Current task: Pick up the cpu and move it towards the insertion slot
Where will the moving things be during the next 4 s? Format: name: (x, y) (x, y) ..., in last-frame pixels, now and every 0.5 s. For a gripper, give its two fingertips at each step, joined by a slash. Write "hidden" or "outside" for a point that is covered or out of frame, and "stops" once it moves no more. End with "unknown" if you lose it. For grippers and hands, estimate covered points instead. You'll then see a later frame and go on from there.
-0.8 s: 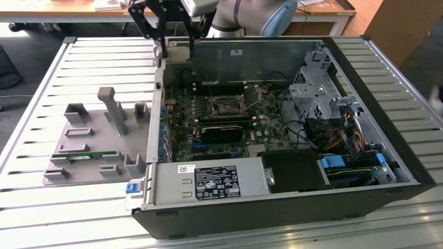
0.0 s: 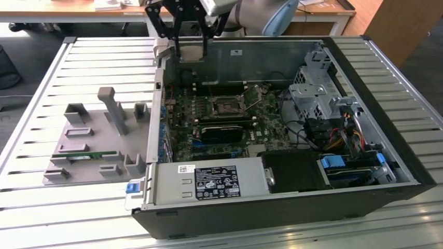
square silver CPU: (192, 53) (201, 52) (209, 52) (217, 51) (224, 50) (230, 50) (234, 49) (237, 49) (239, 48)
black robot gripper: (179, 57)/(205, 56) (187, 56)/(214, 55) (196, 55)/(222, 54) (204, 54)/(230, 54) (212, 54)/(237, 53) (217, 53)/(242, 52) (221, 53)/(246, 52) (225, 52)/(250, 51) (227, 52)/(252, 50)

